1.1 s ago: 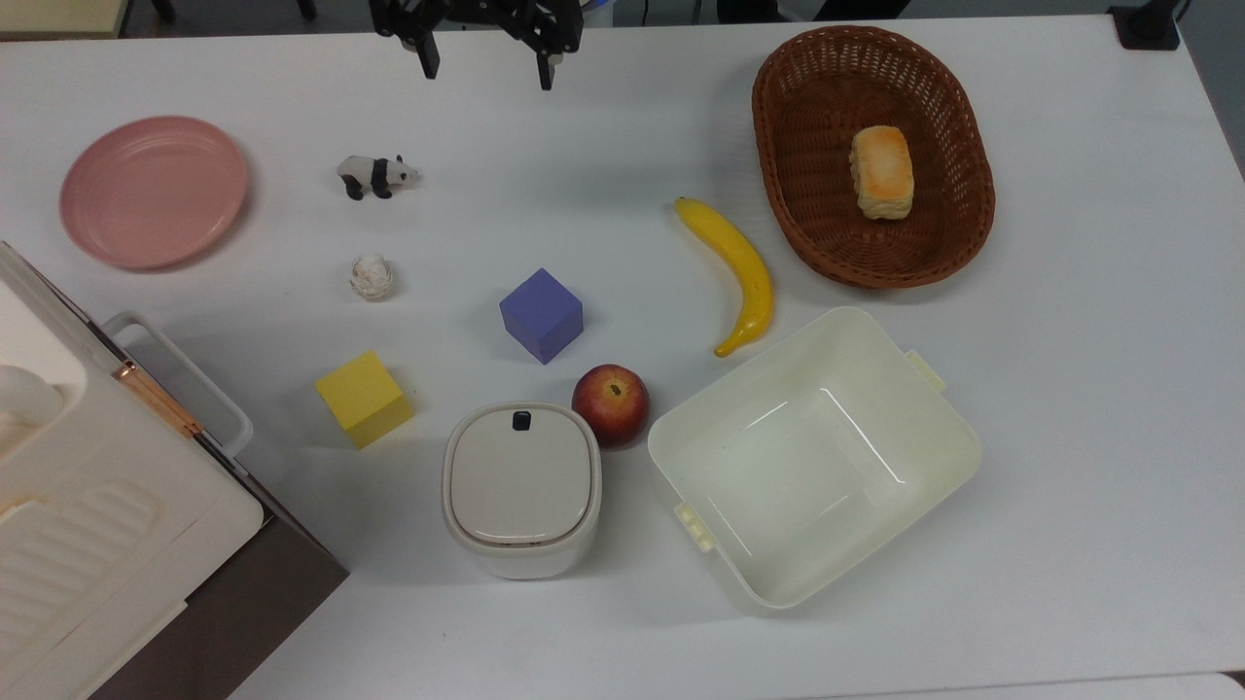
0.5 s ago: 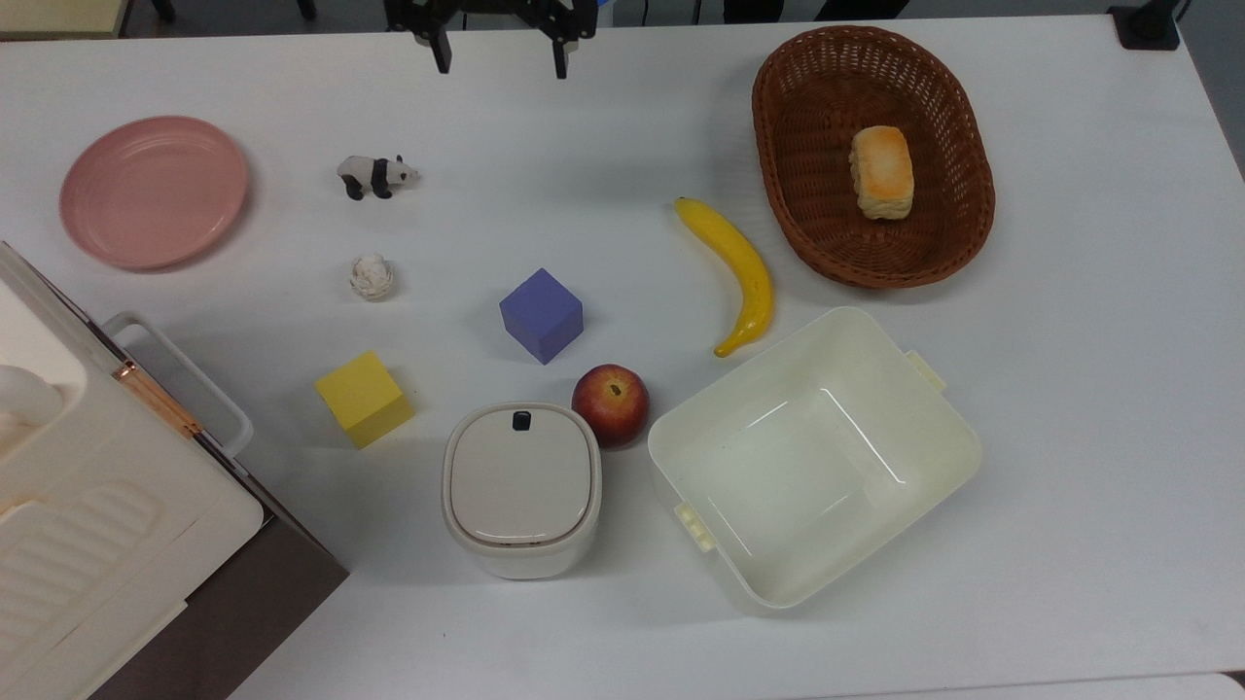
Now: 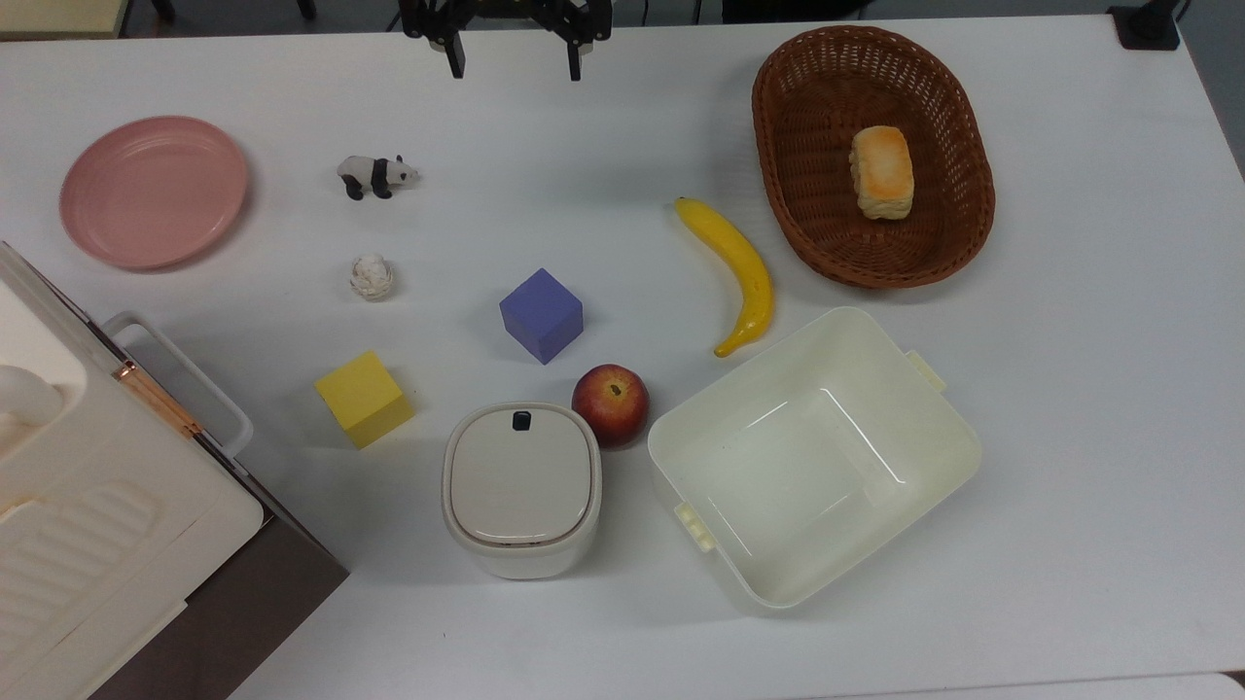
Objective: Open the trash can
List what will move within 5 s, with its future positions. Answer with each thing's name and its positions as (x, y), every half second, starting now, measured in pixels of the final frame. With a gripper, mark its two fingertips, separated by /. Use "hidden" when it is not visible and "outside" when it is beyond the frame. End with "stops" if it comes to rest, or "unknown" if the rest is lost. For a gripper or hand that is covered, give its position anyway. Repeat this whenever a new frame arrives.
gripper: (466, 72)/(572, 74) (463, 73)/(569, 75) (463, 73)/(569, 75) (476, 79)/(558, 81) (518, 88)/(519, 88) (516, 131)/(517, 131) (507, 264)/(508, 264) (492, 368)/(493, 368) (503, 398)/(504, 398) (505, 408)/(506, 408) (511, 421)/(512, 421)

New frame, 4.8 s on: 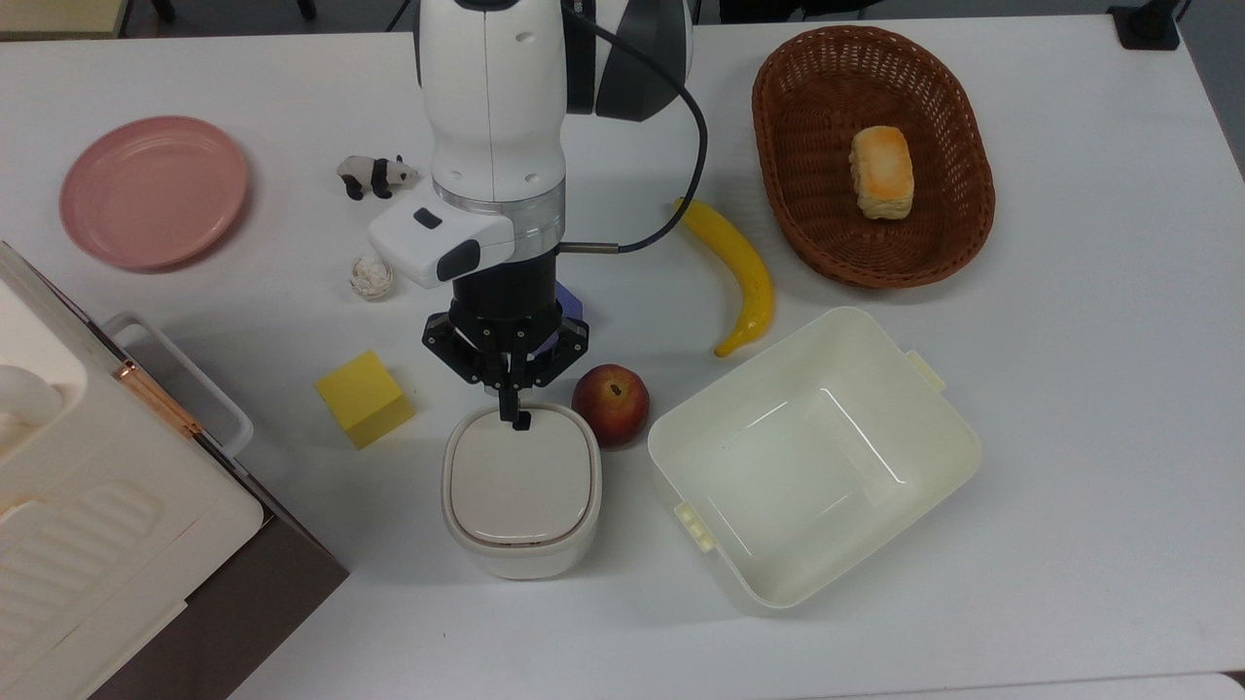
gripper: (510, 415)/(511, 415) (512, 421)/(513, 421) (515, 425)/(516, 425) (515, 425)/(516, 425) (516, 426)/(517, 426) (498, 422)/(499, 422) (467, 322)/(468, 322) (499, 177)/(503, 178) (452, 59)/(516, 66) (414, 45)/(524, 55) (414, 46)/(524, 56)

